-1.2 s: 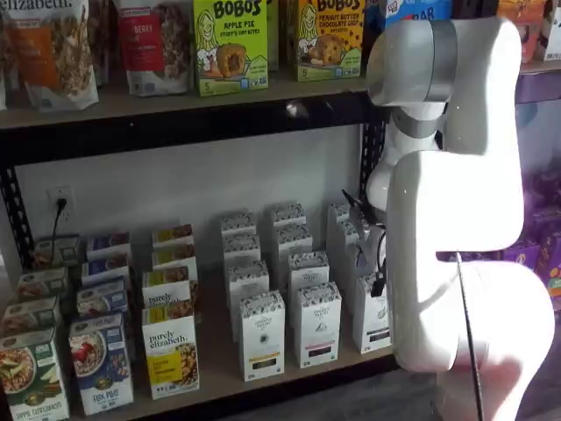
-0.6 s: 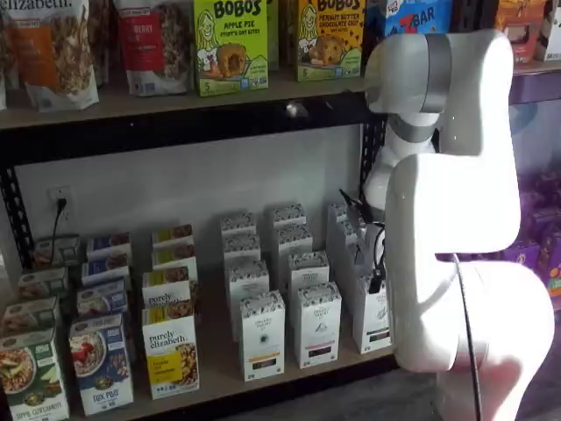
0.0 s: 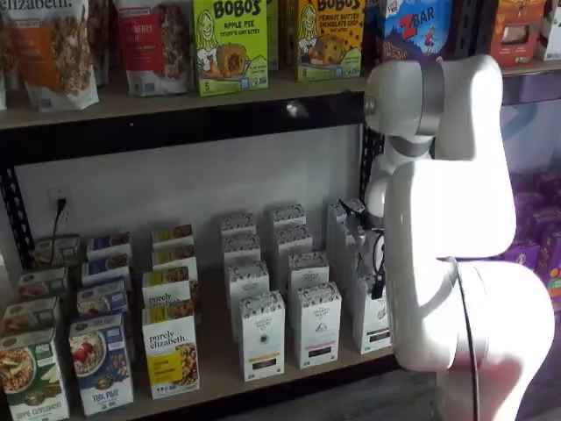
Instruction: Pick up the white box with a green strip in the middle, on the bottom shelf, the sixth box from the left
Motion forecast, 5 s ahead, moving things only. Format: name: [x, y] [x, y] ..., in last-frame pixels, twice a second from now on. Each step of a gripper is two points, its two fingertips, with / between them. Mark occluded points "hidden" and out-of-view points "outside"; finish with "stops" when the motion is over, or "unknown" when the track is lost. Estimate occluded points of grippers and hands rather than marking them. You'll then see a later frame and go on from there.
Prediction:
white box with green strip: [375, 314] [375, 314] [375, 314] [375, 314] [375, 314] [375, 315] [374, 317] [374, 321] [376, 328] [377, 323] [379, 315]
robot gripper: [377, 298]/[370, 278] [379, 302]/[372, 282] [379, 304]/[372, 284] [379, 307]/[373, 288] [378, 306]/[373, 290] [377, 306]/[373, 291] [377, 307]/[373, 294] [377, 310]/[372, 297] [381, 315]/[376, 301] [383, 309]/[378, 295] [386, 301]/[380, 287]

